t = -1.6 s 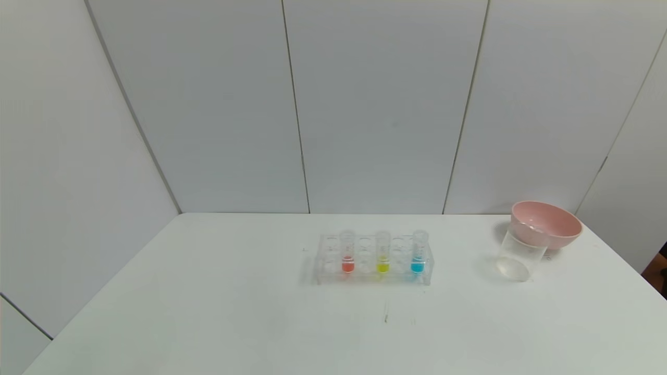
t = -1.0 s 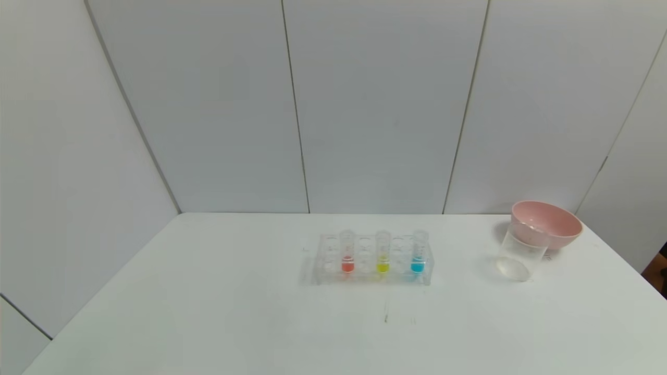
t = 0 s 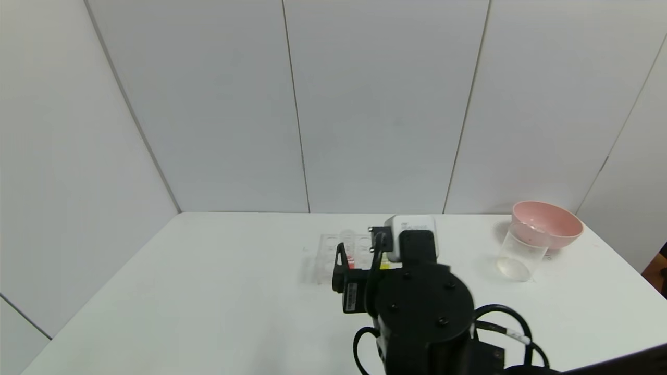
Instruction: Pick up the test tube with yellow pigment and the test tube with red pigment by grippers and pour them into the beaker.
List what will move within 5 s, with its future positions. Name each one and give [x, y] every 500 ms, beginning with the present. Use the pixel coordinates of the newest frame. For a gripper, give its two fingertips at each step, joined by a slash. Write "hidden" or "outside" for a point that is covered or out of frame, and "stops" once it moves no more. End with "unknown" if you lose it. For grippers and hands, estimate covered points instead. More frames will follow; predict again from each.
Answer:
test tube with red pigment: [347, 253] hidden hidden hidden hidden hidden hidden hidden [497, 166] [579, 182] [609, 197]
robot's right gripper: [347, 244]/[411, 244] [319, 260]/[374, 258] [324, 248]/[371, 247] [331, 242]/[374, 242] [345, 241]/[360, 240] [346, 236]/[359, 236] [343, 213]/[356, 213] [358, 172]/[372, 173] [466, 153]/[481, 154] [566, 173]/[580, 172] [598, 195]/[611, 187]

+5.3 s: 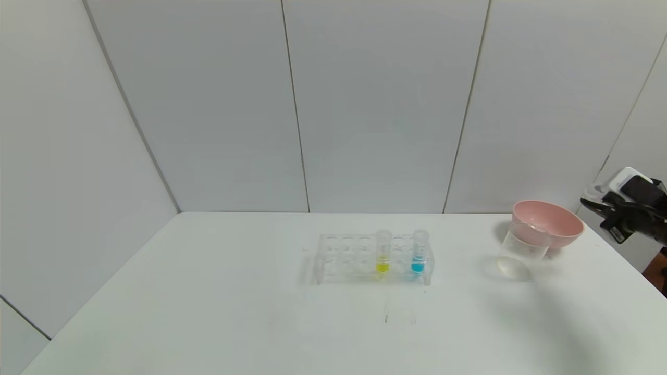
test tube with red pigment: [604, 201] [593, 201] [581, 201] [573, 205] [573, 205] [571, 201] [570, 197] [572, 192] stops
robot's right gripper: [584, 202]/[595, 192] [560, 201]/[569, 190] [554, 194]/[563, 183] [553, 207]/[561, 196] [554, 208]/[561, 197] [553, 203]/[558, 191] [552, 202]/[557, 191] [554, 199]/[559, 188] [554, 191]/[559, 180] stops

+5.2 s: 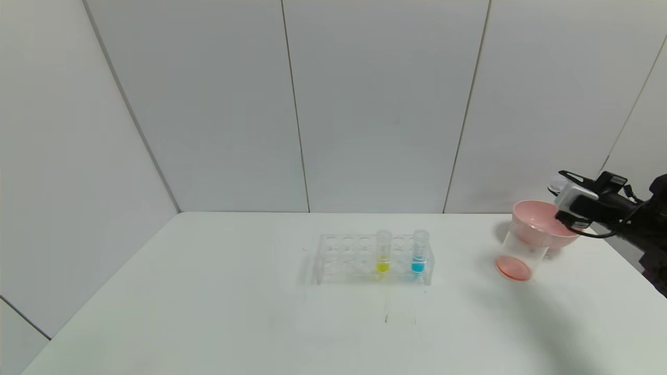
test tube with red pigment: [567, 191] [558, 202] [550, 214] [542, 225] stops
robot's right gripper: [552, 189]/[559, 178] [548, 183]/[560, 178] [536, 203]/[555, 197] [536, 202]/[567, 193] [544, 158]/[584, 159] [469, 193]/[518, 196] [422, 270]/[479, 263] [377, 283]/[430, 273] [365, 260]/[412, 255] [369, 251]/[413, 248] [377, 250]/[403, 249]

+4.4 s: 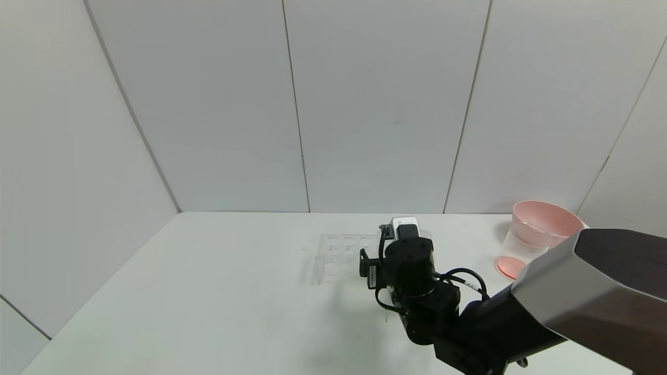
test tube with yellow pigment: hidden hidden hidden hidden hidden [452, 181] [552, 176] [586, 183] [578, 191] [573, 194] [564, 195]
robot's right gripper: [369, 250]/[414, 248] [374, 250]/[406, 248] [383, 250]/[395, 250] [381, 244]/[393, 243] [373, 212]/[385, 211] [438, 182]/[452, 182] [546, 174]/[560, 172] [578, 185]/[591, 177] [567, 195]/[577, 186] [564, 199]/[572, 189] [556, 202]/[563, 192]

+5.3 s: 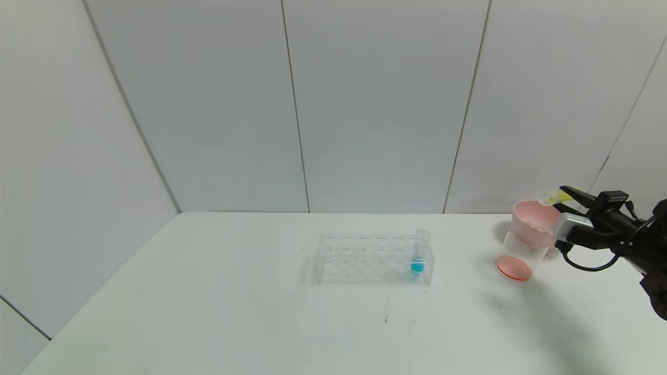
test tube with yellow pigment: [562, 195] [560, 196] [561, 197] [564, 196] [565, 191] [565, 186] [561, 202] [558, 218] [555, 229] stops
robot's right gripper: [555, 202]/[561, 192] [553, 202]/[558, 192] [555, 203]/[559, 193] [560, 202]/[563, 193] [559, 200]/[562, 191] [554, 190]/[565, 183] [554, 201]/[566, 199] [543, 207]/[570, 205] [561, 170]/[602, 170] [666, 160]/outside outside

